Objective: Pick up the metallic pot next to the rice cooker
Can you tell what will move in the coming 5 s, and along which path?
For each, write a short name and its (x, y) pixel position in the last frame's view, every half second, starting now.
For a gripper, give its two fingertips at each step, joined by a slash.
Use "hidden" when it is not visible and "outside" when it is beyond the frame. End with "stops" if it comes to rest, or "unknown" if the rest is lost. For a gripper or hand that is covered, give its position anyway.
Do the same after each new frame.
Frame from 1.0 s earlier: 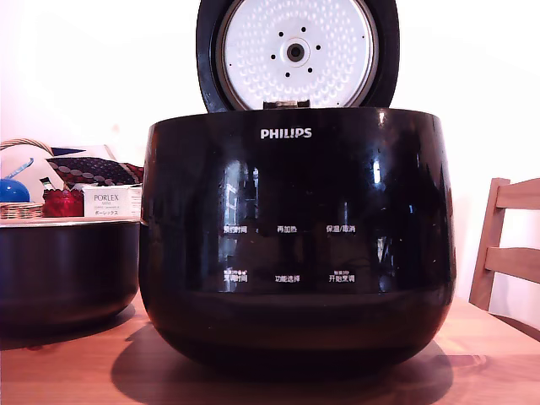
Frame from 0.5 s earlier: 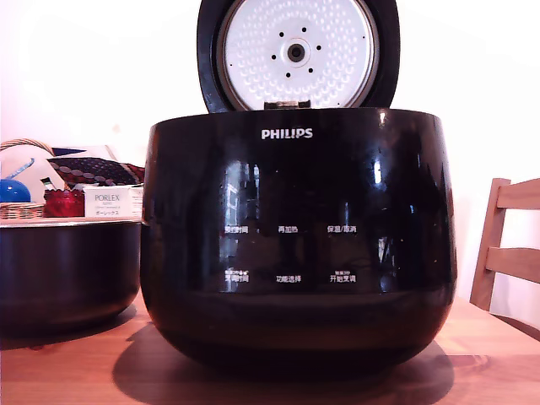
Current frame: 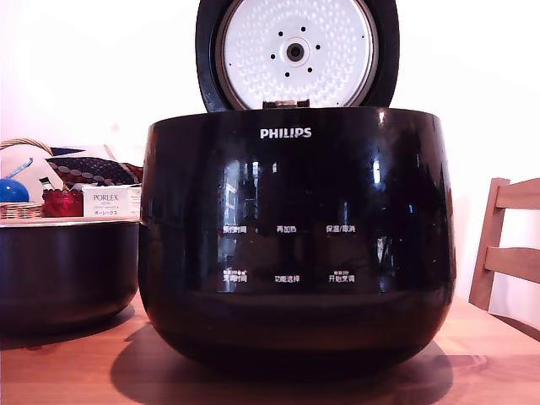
dark metallic pot: (40, 277) (40, 277) (40, 277) (40, 277) (40, 277) (40, 277) (40, 277) (41, 277) (48, 275) (47, 268) (31, 247)
black robot gripper: outside outside (7, 161)/(24, 162) (33, 211)/(43, 206) (59, 245)/(66, 237) (65, 249)/(71, 241) (63, 251)/(67, 243) (61, 252)/(64, 245) (58, 250)/(61, 245) (46, 241)/(50, 237) (25, 214)/(30, 209)

